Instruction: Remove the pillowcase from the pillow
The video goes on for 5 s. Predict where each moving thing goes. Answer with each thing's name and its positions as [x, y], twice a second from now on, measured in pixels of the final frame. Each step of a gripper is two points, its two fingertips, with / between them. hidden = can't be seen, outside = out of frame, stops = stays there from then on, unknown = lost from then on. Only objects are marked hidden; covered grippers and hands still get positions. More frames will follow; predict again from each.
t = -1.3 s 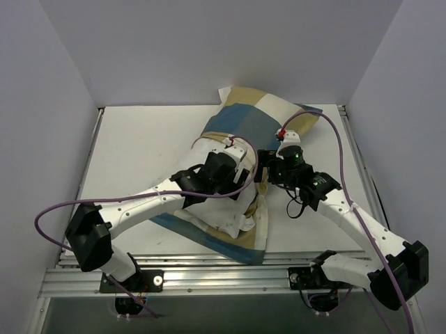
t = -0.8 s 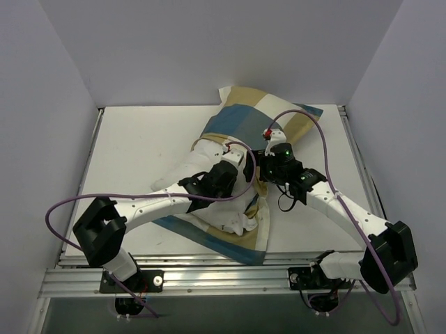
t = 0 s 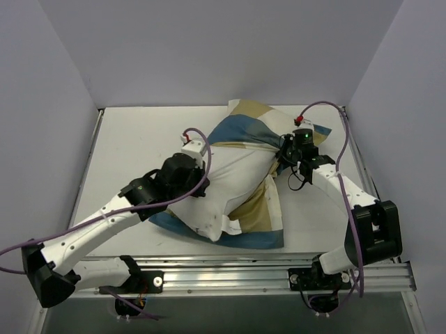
white pillow: [229, 175] [223, 183] [228, 190] [226, 191] [226, 191] [226, 191] [213, 190] [210, 195] [208, 194] [207, 193] [205, 189]
blue, tan and white pillowcase: [247, 173] [253, 174] [260, 177] [263, 177] [264, 177] [265, 177] [270, 169] [274, 173] stops
robot's left gripper: [207, 181]/[207, 181] [192, 189]/[192, 190] [182, 190]/[205, 193] [198, 174]/[219, 173] [211, 177]/[211, 177] [207, 172]/[207, 172] [186, 177]/[186, 177] [182, 182]/[185, 182] [204, 170]/[227, 183] [230, 193]/[247, 212] [232, 193]/[233, 194]
robot's right gripper: [278, 154]/[278, 154] [282, 156]/[282, 156] [278, 152]/[299, 156] [260, 147]/[282, 144] [226, 154]/[243, 141] [243, 144]/[243, 144] [275, 129]/[275, 129] [268, 135]/[273, 136] [265, 131]/[288, 134] [278, 167]/[301, 171] [264, 198]/[282, 200]

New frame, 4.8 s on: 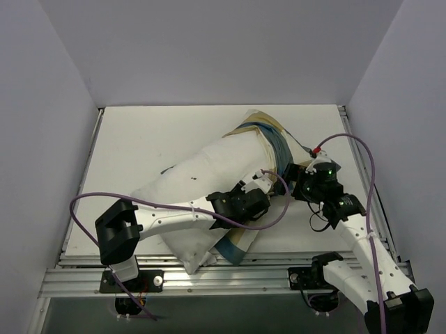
white pillow: [206, 193] [204, 187] [203, 192] [203, 206] [196, 213] [166, 187] [161, 175] [161, 170] stops
blue, tan and white pillowcase: [272, 176] [270, 172] [269, 172] [272, 172] [297, 167] [305, 143] [316, 153] [291, 181] [282, 188] stops
robot's left gripper: [231, 196]/[238, 202] [232, 191]/[233, 191] [230, 189]/[230, 189] [208, 190]/[209, 190] [172, 203]/[172, 203] [157, 173]/[157, 173] [161, 149]/[162, 149] [161, 156]/[186, 153] [123, 162]/[151, 156] [83, 178]/[114, 170] [58, 208]/[89, 197]
robot's right gripper: [274, 185]/[295, 189] [251, 200]/[269, 200] [248, 194]/[254, 194] [281, 158]/[281, 158] [319, 136]/[319, 136] [347, 106]/[347, 106] [317, 97]/[317, 97] [231, 190]/[233, 189] [220, 175]/[242, 169] [306, 154]/[337, 159] [377, 185]/[403, 199]

